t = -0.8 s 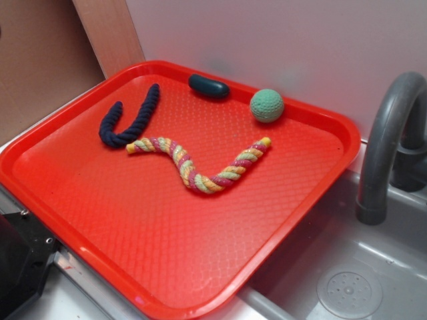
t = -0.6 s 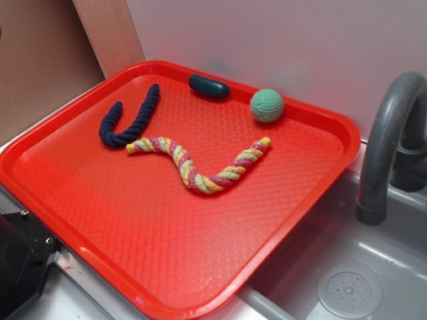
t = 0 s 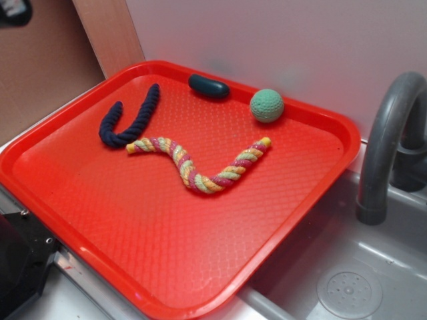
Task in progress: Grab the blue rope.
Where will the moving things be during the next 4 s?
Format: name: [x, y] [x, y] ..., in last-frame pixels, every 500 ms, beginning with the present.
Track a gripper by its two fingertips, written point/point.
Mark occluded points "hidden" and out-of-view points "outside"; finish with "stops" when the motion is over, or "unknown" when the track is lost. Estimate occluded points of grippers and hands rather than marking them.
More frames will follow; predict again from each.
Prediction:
dark blue rope: [131, 132] [131, 132] [131, 132] [131, 132] [131, 133] [130, 134] [122, 138] [111, 130] [101, 95]
black robot gripper: [0, 35]/[3, 27] [44, 39]/[69, 31] [82, 60]/[120, 54] [110, 102]/[145, 99] [125, 114]/[156, 112] [136, 113]/[163, 110] [135, 109]/[153, 107] [127, 89]/[136, 88] [114, 41]/[123, 41]

